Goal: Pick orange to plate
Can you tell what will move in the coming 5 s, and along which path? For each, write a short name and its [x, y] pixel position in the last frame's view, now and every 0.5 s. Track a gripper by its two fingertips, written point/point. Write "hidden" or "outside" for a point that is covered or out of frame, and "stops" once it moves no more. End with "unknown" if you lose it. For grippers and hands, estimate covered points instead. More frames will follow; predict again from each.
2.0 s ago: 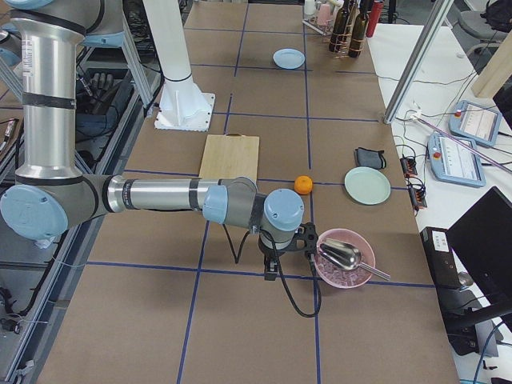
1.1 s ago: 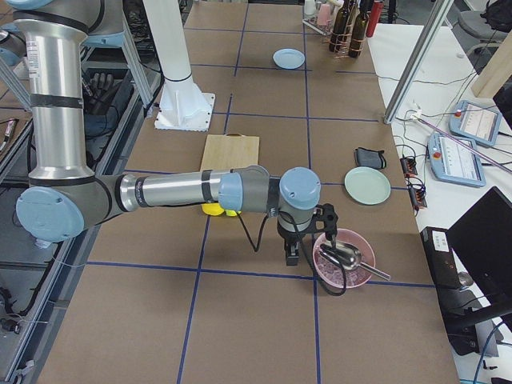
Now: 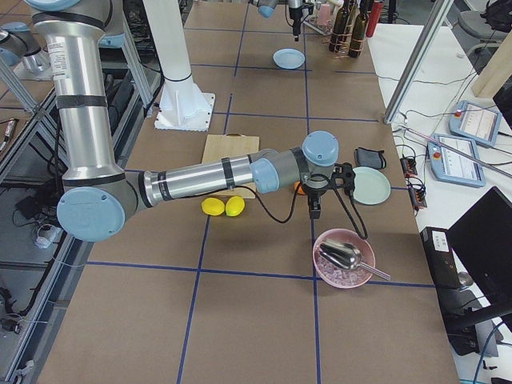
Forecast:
light blue plate: [289, 58] [289, 58] [289, 59] [289, 59] [288, 58] [286, 53] [285, 59] [286, 81] [287, 100] [286, 105] [284, 111]
left gripper: [296, 41]/[297, 39] [294, 50]/[295, 48] [292, 53]/[293, 51] [291, 54]/[292, 53] [290, 53]/[290, 51] [288, 46]/[288, 45] [286, 50]/[286, 49] [284, 71]/[285, 69] [283, 89]/[283, 87] [285, 91]/[284, 88] [286, 93]/[284, 89]
right gripper: [314, 218]/[314, 210] [314, 216]/[314, 208] [315, 215]/[314, 207] [315, 215]/[314, 207] [315, 214]/[315, 206] [316, 212]/[315, 204] [315, 206]/[313, 198] [311, 195]/[309, 187] [308, 185]/[305, 177] stops

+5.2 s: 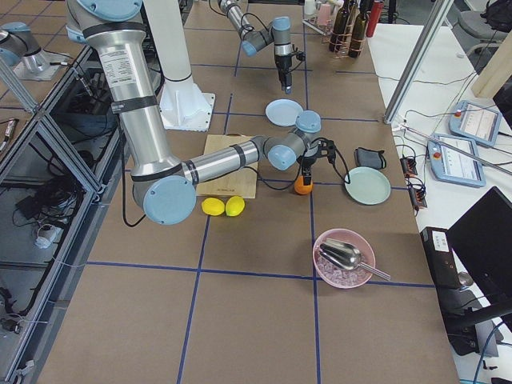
orange fruit: [303, 185] [303, 185] [304, 184] [305, 180] [309, 170] [313, 160] [304, 134] [296, 113] [292, 112] [287, 110] [285, 110]
left gripper: [287, 94]/[284, 90] [288, 89]/[284, 85] [289, 86]/[283, 82] [289, 85]/[283, 81] [291, 80]/[285, 76] [292, 76]/[286, 72] [291, 59]/[286, 55] [289, 44]/[287, 41] [287, 37]/[289, 34] [286, 30]/[292, 28] [287, 23]/[294, 19]
right gripper: [306, 186]/[304, 178] [306, 188]/[304, 180] [307, 190]/[303, 181] [310, 188]/[305, 177] [314, 178]/[308, 167] [317, 168]/[312, 157] [305, 141]/[305, 130] [295, 120]/[298, 110] [291, 115]/[293, 108] [286, 111]/[288, 105] [291, 116]/[292, 110]

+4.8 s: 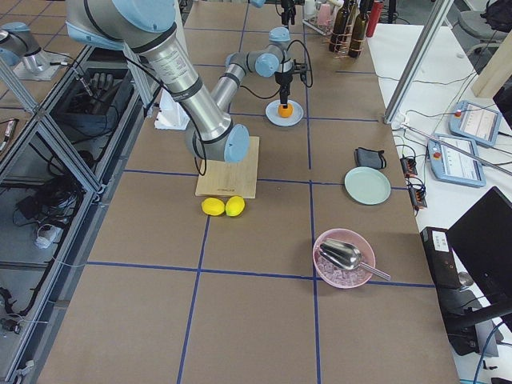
left gripper: [285, 26]/[293, 24] [290, 21]/[296, 13] outside outside outside outside outside outside outside outside outside
right gripper: [284, 109]/[286, 104] [300, 124]/[301, 118] [303, 153]/[306, 147] [304, 183]/[310, 178] [302, 216]/[309, 210] [299, 245]/[305, 239] [296, 257]/[300, 250] [293, 270]/[295, 262] [291, 277]/[292, 268] stops

